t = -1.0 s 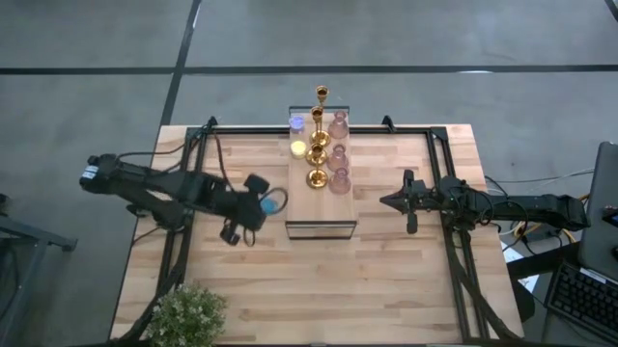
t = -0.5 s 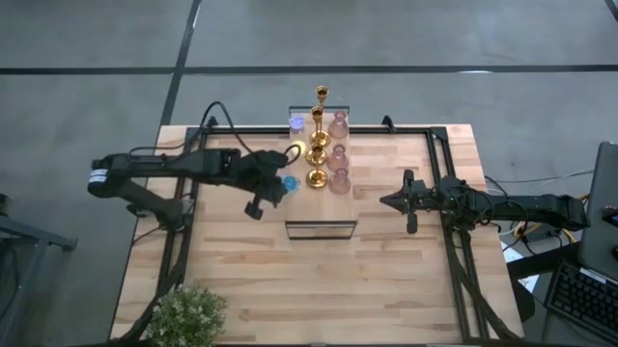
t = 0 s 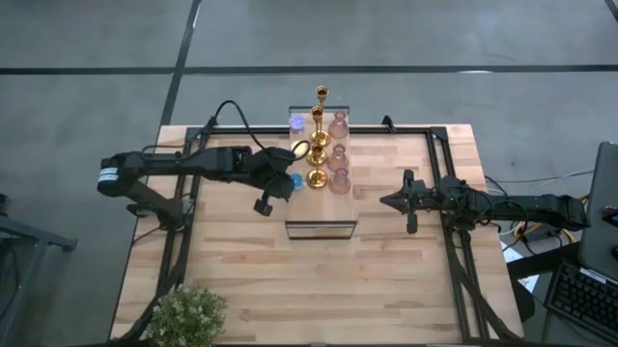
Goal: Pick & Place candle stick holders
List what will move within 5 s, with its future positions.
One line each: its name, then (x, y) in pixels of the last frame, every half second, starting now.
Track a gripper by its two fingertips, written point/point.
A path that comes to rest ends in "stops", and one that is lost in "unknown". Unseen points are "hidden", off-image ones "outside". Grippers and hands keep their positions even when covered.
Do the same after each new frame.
robot's left gripper: (293, 187)/(293, 187) (293, 184)/(293, 186) (291, 177)/(290, 180) (264, 183)/(264, 184) (248, 187)/(248, 187) (250, 192)/(250, 192) (246, 190)/(246, 190) (243, 197)/(244, 198) stops
robot's right gripper: (380, 200)/(380, 200) (380, 200)/(380, 200) (380, 200)/(380, 200) (380, 200)/(380, 200) (380, 200)/(380, 200) (380, 200)/(380, 200) (384, 203)/(384, 203) (387, 198)/(387, 198) stops

